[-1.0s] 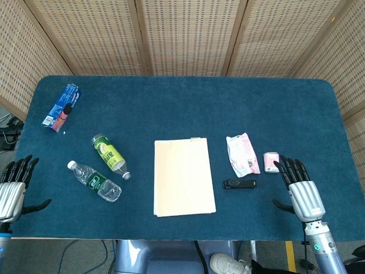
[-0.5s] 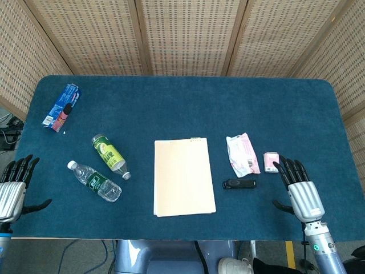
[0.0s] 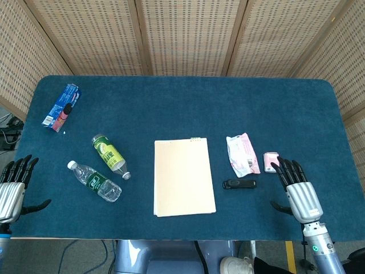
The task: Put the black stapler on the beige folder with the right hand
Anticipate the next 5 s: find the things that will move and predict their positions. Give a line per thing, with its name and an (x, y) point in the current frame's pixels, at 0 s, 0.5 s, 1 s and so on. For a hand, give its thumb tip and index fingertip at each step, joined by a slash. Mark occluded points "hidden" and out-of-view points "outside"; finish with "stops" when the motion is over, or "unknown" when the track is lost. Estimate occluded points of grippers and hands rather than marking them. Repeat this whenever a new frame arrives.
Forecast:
black stapler: (240, 184) (240, 184) (240, 184) (240, 184) (240, 184) (239, 182) (226, 177) (196, 178) (181, 181) (180, 185) (180, 185)
right robot hand: (270, 201)/(271, 163) (250, 194)/(246, 166) (234, 194)/(231, 172) (229, 188)/(226, 172) (232, 189)/(230, 172) (234, 188)/(233, 173) (222, 183)/(222, 171) (194, 183)/(192, 172) (181, 187)/(175, 171) (193, 193)/(180, 157) (224, 189)/(213, 151)

